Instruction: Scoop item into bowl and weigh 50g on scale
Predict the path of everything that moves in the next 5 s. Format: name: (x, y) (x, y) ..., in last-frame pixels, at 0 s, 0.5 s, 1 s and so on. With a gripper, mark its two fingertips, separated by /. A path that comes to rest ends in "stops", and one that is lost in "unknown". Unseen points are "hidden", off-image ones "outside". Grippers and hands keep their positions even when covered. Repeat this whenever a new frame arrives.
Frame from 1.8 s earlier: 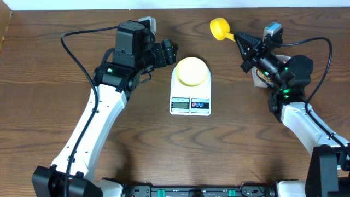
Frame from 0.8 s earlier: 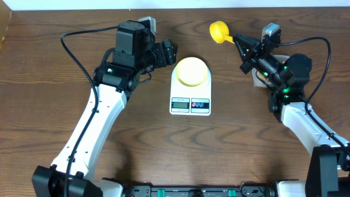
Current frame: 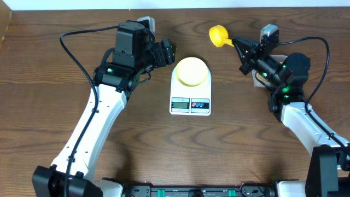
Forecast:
robot's left gripper: (155, 49)/(175, 46) (154, 49)/(174, 46) (153, 50)/(174, 47) (155, 61)/(176, 62) (155, 75)/(175, 78) (165, 78)/(185, 86) (166, 81)/(185, 89) (173, 88)/(192, 97) (174, 89)/(192, 98) stops

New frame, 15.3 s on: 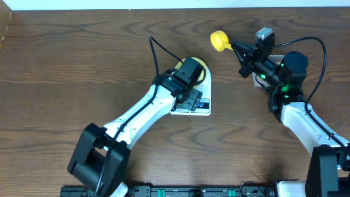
robot's left gripper: (176, 91)/(194, 100) (170, 92)/(189, 100) (170, 89)/(188, 98) (170, 89)/(188, 98) (170, 86)/(187, 98) (160, 80)/(175, 93) (159, 82)/(174, 95) (157, 81)/(172, 95) (155, 80)/(170, 94) (151, 82)/(166, 96) (152, 76)/(168, 91)

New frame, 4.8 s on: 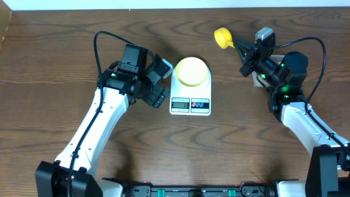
yellow measuring scoop: (225, 39) (225, 39) (226, 38) (229, 34) (235, 28) (246, 26) (259, 26) hidden (288, 66) (282, 69) (278, 69)
robot's left gripper: (151, 81)/(166, 95) (155, 76)/(172, 91) (159, 76)/(174, 92) stops
robot's right gripper: (235, 42)/(235, 42) (235, 42)/(235, 42) (235, 42)/(235, 42) (244, 35)/(244, 35) (247, 25)/(247, 25) (255, 21)/(255, 21) (278, 26)/(278, 26) (290, 45)/(290, 45) (290, 50)/(290, 50) (282, 57)/(282, 57) (274, 58)/(274, 58)

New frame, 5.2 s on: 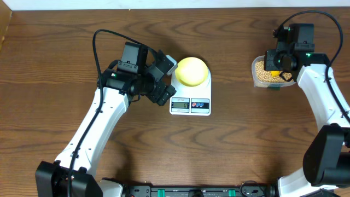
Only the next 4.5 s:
yellow measuring scoop: (276, 70) (273, 69) (271, 69) (271, 69) (273, 69) (279, 66) (280, 60) (275, 53) (255, 44) (233, 45)
robot's right gripper: (270, 59)/(270, 59) (272, 59)/(272, 59) (276, 60)/(276, 60) (279, 61)/(279, 61) (286, 61)/(286, 61) (298, 58)/(298, 58) (298, 54)/(298, 54) (295, 47)/(295, 47) (272, 38)/(272, 38) (248, 37)/(248, 37)

